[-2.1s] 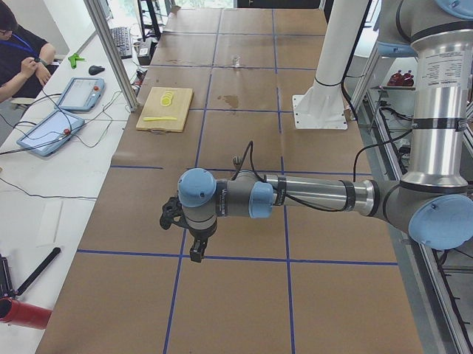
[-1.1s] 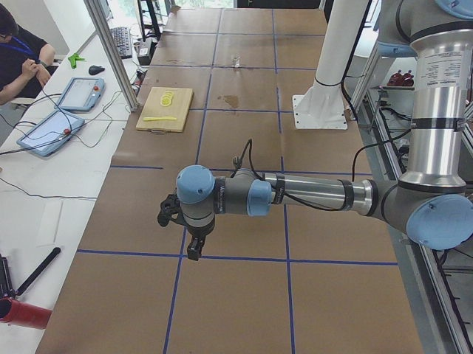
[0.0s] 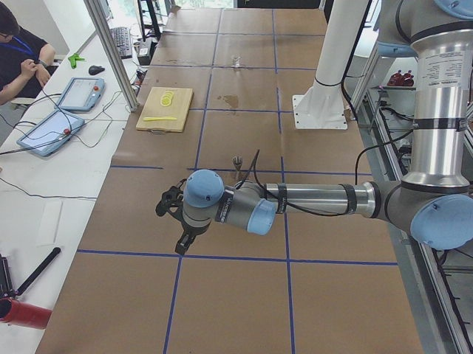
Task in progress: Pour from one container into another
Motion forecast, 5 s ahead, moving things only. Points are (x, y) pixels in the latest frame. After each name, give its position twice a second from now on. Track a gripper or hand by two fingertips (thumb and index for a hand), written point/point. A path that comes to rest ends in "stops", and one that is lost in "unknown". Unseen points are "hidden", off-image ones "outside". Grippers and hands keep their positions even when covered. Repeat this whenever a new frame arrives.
robot's left gripper: (184, 248)/(200, 225) (179, 228)/(195, 206) (193, 203)/(206, 181) (201, 183)/(213, 164) (208, 174)/(219, 157) (216, 170)/(224, 153) (228, 166)/(235, 149) (234, 168)/(241, 152) (234, 172)/(240, 157) (234, 175)/(239, 161) (233, 174)/(236, 165)

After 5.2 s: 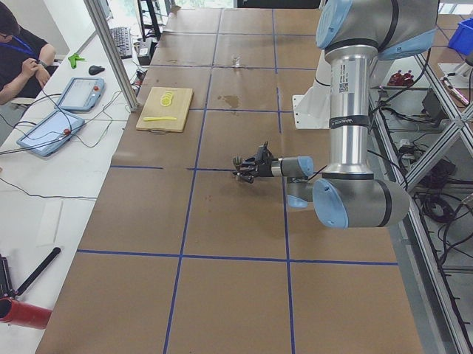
steel jigger: (237, 167) (236, 167) (237, 161) (239, 153) (242, 140) (245, 125) (243, 107) (238, 89) (234, 76) stops
robot's left gripper: (233, 173)/(236, 166) (233, 172)/(235, 166) (233, 168)/(234, 164) (235, 159)/(236, 156) (239, 147)/(242, 145) (242, 130)/(246, 130) (238, 105)/(242, 105) (231, 89)/(235, 89) (230, 85)/(233, 85) stops
robot's right gripper: (245, 6)/outside (245, 6)/outside (245, 6)/outside (245, 6)/outside (245, 6)/outside (245, 6)/outside (245, 6)/outside (241, 6)/(239, 0) (236, 13)/(236, 8) (234, 23)/(232, 18) (235, 35)/(234, 29)

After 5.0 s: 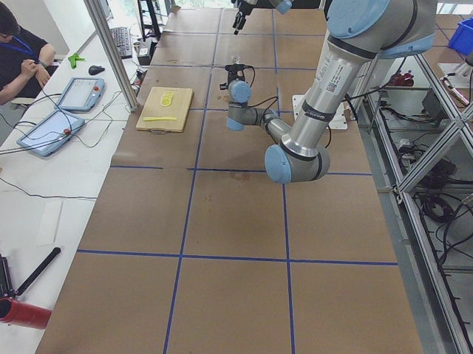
robot's right gripper: (235, 34)/(234, 28) (238, 45)/(236, 37) (238, 52)/(237, 44) (237, 59)/(236, 51) (236, 63)/(235, 55) (235, 66)/(235, 57) (234, 66)/(234, 60) (233, 66)/(233, 61) (233, 65)/(233, 61) (233, 63)/(232, 58) (230, 61)/(228, 56)

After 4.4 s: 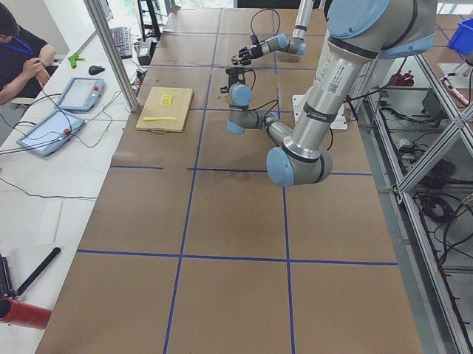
robot's right gripper: (233, 64)/(232, 59) (231, 62)/(229, 57) (228, 62)/(225, 57) (226, 60)/(223, 54) (225, 60)/(222, 53) (225, 64)/(223, 56) (230, 67)/(227, 59) stops

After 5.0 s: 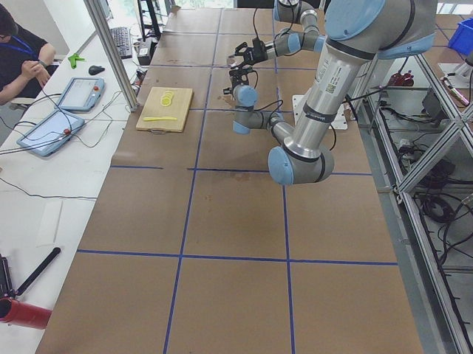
hand on the right: (49, 77)/(44, 86) (38, 82)/(39, 91) (28, 86)/(34, 95) stops

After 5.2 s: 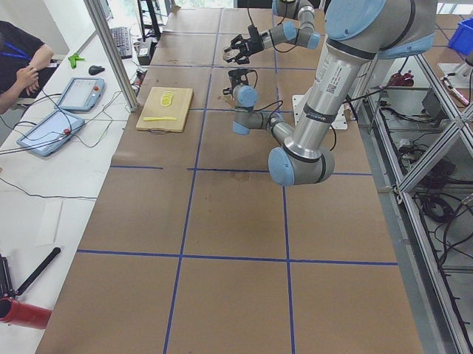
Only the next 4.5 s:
steel jigger: (237, 80) (235, 80) (232, 84) (229, 99) (227, 116) (223, 131) (220, 145) (222, 153) (227, 158) (231, 161)
robot's left gripper: (232, 89)/(236, 89) (231, 89)/(234, 89) (228, 92)/(232, 92) (223, 101)/(227, 100) (224, 119)/(228, 118) (225, 138)/(229, 137) (218, 152)/(221, 149) (218, 160)/(221, 157) (224, 164)/(226, 161) (228, 167)/(231, 164)

